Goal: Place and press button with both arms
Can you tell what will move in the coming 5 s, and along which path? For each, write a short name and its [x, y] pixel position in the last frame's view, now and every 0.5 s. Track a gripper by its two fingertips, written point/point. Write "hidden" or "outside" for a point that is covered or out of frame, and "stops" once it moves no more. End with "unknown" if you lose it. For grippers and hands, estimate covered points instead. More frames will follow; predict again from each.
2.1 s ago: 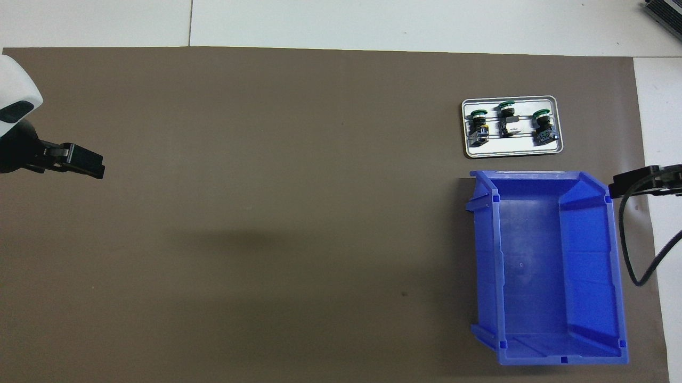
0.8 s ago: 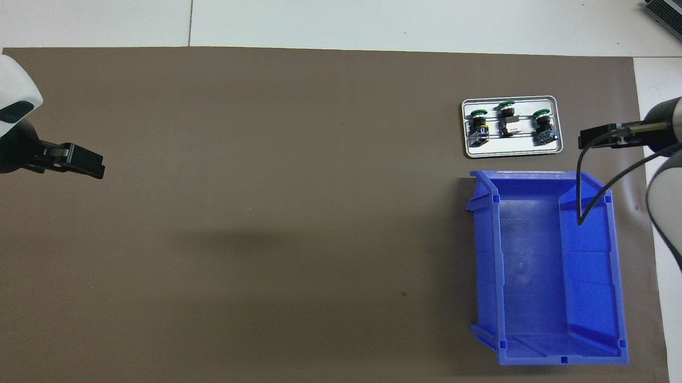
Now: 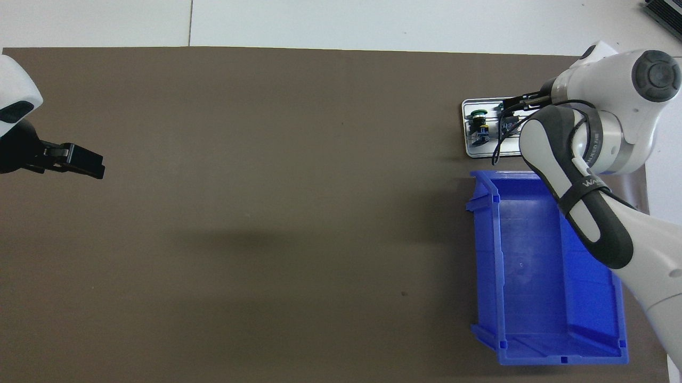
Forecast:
green push button: [507, 118] [507, 118] [507, 118] [501, 113] [494, 106] [486, 100] [418, 131] [333, 172] [298, 198] [295, 206] [295, 207]
robot's left gripper: [97, 171]/[41, 166] [97, 171]/[41, 167] [97, 171]/[41, 167] [97, 171]/[41, 167] [97, 171]/[41, 167] [97, 171]/[41, 167] [97, 171]/[41, 167] [98, 172]/[42, 167] [100, 166]/[44, 159] [116, 168]/[69, 143] [153, 186]/[123, 146]
robot's right gripper: [547, 99]/[509, 106] [531, 103]/[500, 109] [525, 112]/[496, 119] [516, 121]/[500, 125] [526, 103]/[510, 105] [510, 100]/[492, 94] [413, 129]/[403, 112] [317, 189]/[314, 171] [295, 208]/[292, 192] [294, 216]/[292, 200] [296, 230]/[288, 192]

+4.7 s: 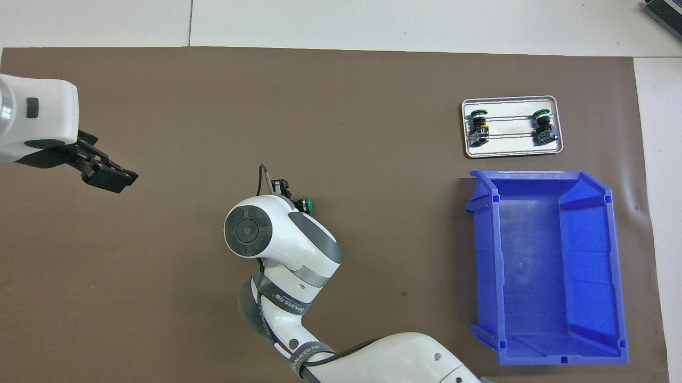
robot's left gripper: [129, 176]/[91, 143] [172, 191]/[148, 148] [224, 187]/[209, 144] [285, 207]/[273, 167] [306, 209]/[293, 173] [306, 211]/[294, 176] [307, 215]/[295, 182] [305, 209]/[298, 188] [304, 205]/[300, 192] [301, 192]/[297, 180] [264, 154]/[258, 142]
robot's right gripper: [293, 223]/[289, 197] [323, 220]/[310, 181] [433, 196]/[405, 158] [548, 170]/[508, 141] [633, 174]/[581, 155] outside/[633, 166] outside/[628, 182] [681, 184]/[619, 178] stops

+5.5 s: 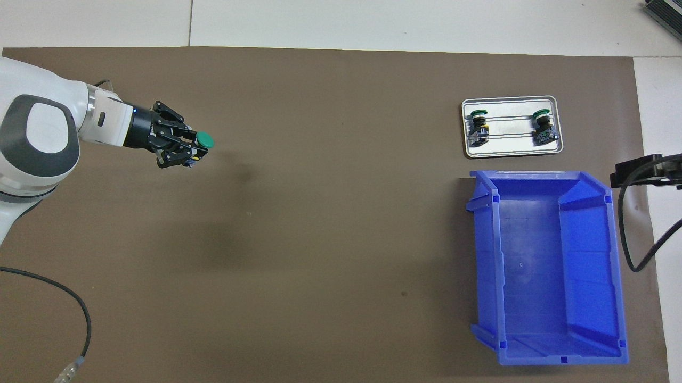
green push button: [198, 146] [212, 167] [227, 187] [241, 208] [252, 202] [263, 195] [275, 187] [278, 192] [278, 198] stops
robot's left gripper: [203, 150]/[200, 138] [202, 176]/[200, 164] [221, 200]/[219, 187] [245, 212]/[242, 199] [256, 205]/[253, 191] [279, 189]/[274, 176] [280, 185]/[276, 173] [283, 196]/[278, 183] [283, 199]/[278, 185] [282, 210]/[272, 180] [279, 211]/[267, 176]

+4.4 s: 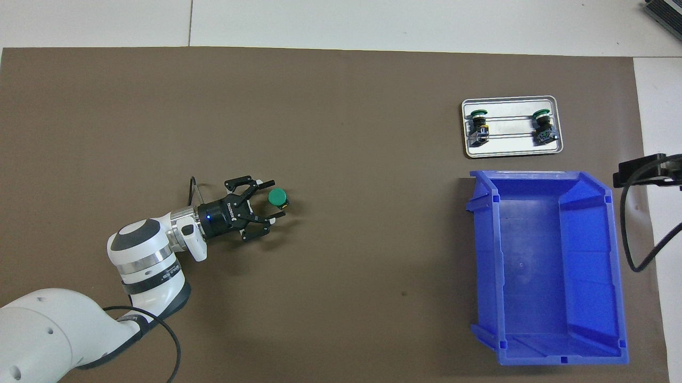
robot's left gripper: [283, 209]/[273, 181] [280, 212]/[267, 177] [275, 200]/[263, 164] [260, 151]/[253, 114] [245, 120]/[235, 91] [238, 142]/[207, 121] [271, 187]/[230, 164] [283, 188]/[269, 185] [279, 186]/[279, 186] [280, 196]/[280, 196] [280, 199]/[280, 199]

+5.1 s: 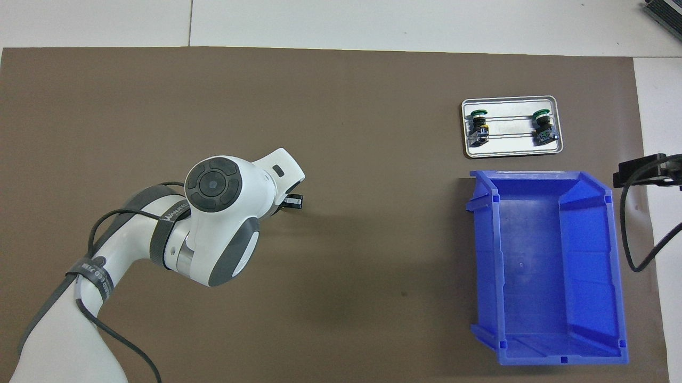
robot's left gripper: [281, 199]/[280, 199] [279, 193]/[278, 193] [215, 154]/[214, 154] [109, 161]/[102, 160] [104, 165]/[51, 159] [106, 160]/[48, 153] [82, 161]/[24, 158] [61, 159]/[3, 153] [81, 158]/[24, 149] [83, 160]/[26, 152] [76, 162]/[19, 155]
robot's right gripper: outside/[620, 181] outside/[620, 181] outside/[620, 181] outside/[620, 181] [661, 177]/[599, 178] [475, 170]/[425, 173] [338, 194]/[299, 178] [305, 200]/[272, 179] [298, 203]/[265, 181] [295, 203]/[270, 187] [290, 202]/[275, 192]

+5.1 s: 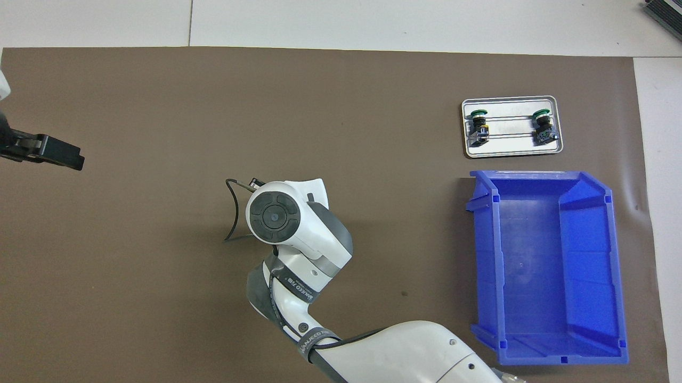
green push button: hidden hidden [456, 143] [557, 182] [543, 214] [534, 226] stops
robot's right gripper: [290, 202]/[275, 193] [327, 171]/[310, 162] [464, 141]/[443, 136] [574, 178]/[553, 178] [546, 210]/[527, 210] [536, 225]/[518, 225] [559, 215]/[520, 214] [620, 186]/[570, 183] outside/[623, 172] [676, 170]/[614, 165] [675, 169]/[612, 167]

